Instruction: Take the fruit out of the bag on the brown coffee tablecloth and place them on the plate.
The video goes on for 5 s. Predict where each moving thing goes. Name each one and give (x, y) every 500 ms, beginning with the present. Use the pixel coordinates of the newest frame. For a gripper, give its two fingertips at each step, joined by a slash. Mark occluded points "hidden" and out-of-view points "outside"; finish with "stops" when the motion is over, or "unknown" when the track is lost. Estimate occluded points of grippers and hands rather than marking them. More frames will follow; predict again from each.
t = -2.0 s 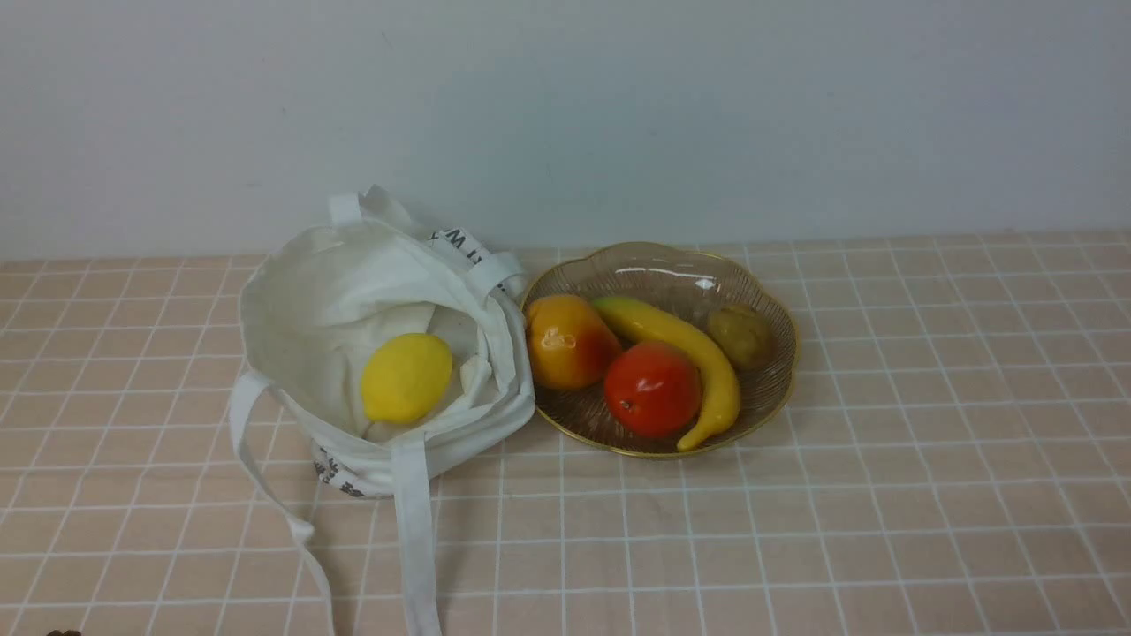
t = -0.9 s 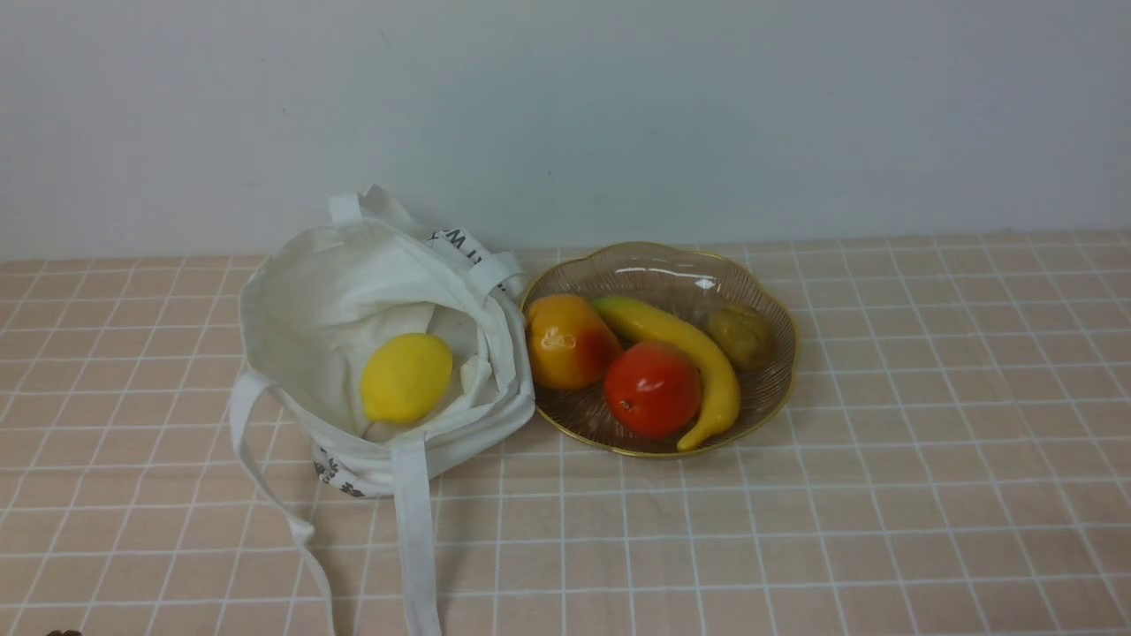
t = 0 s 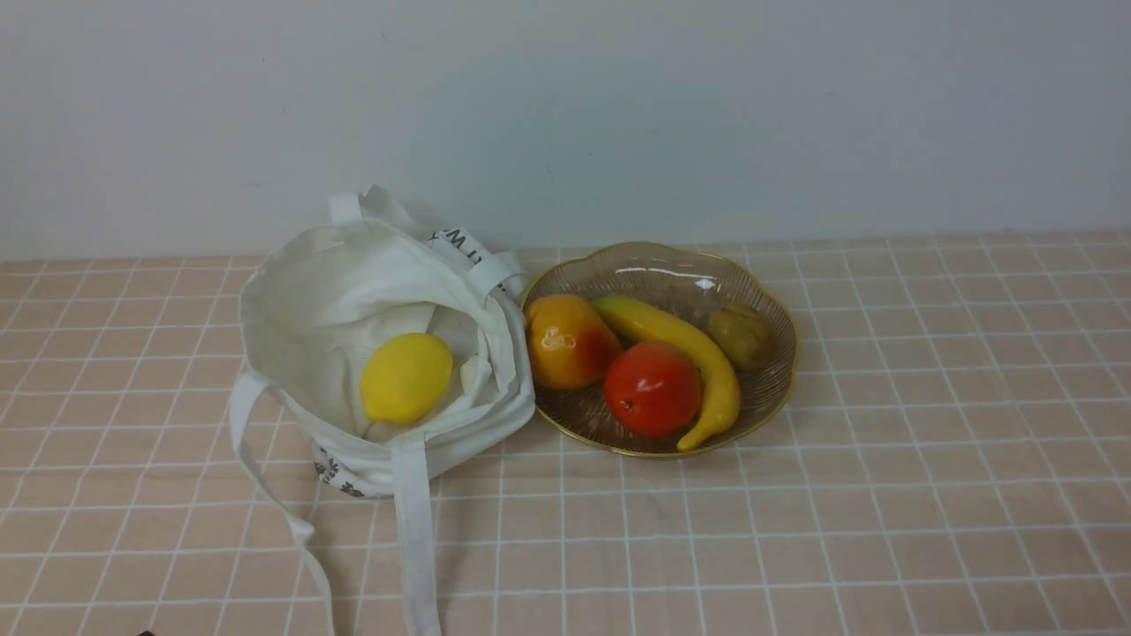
yellow lemon: (406, 378) (406, 378) (406, 378) (406, 378) (409, 376) (424, 363) (434, 346) (423, 361) (410, 376) (423, 373) (540, 303)
robot's left gripper: outside outside outside (307, 420)/(325, 421) (366, 353)/(431, 371) (381, 393)/(442, 413) (403, 412)/(403, 412) (400, 347)/(420, 350) (394, 348)/(471, 356) (345, 372)/(413, 387) (418, 298)/(495, 303)

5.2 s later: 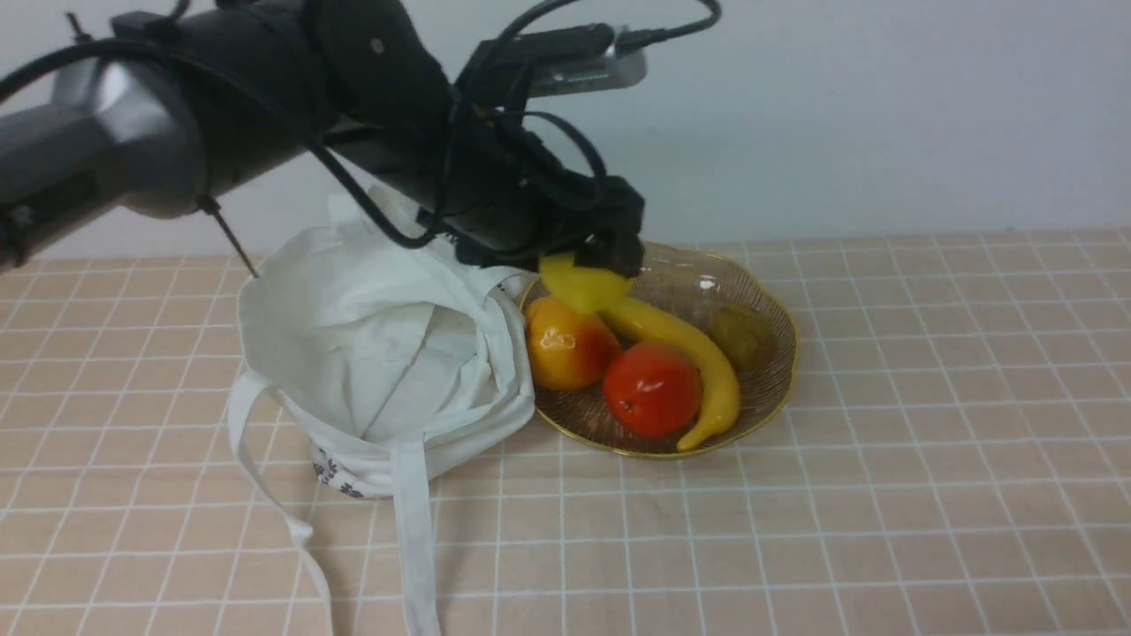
yellow lemon: (587, 276) (662, 288) (688, 292) (681, 290) (673, 288) stops
robot's left gripper: (560, 260)/(634, 261) (644, 292)/(716, 290) (643, 307)/(711, 310) (506, 164)/(506, 164) (310, 213)/(310, 213) (180, 540)/(180, 540) (144, 610)/(144, 610) (150, 618)/(150, 618) outside outside outside

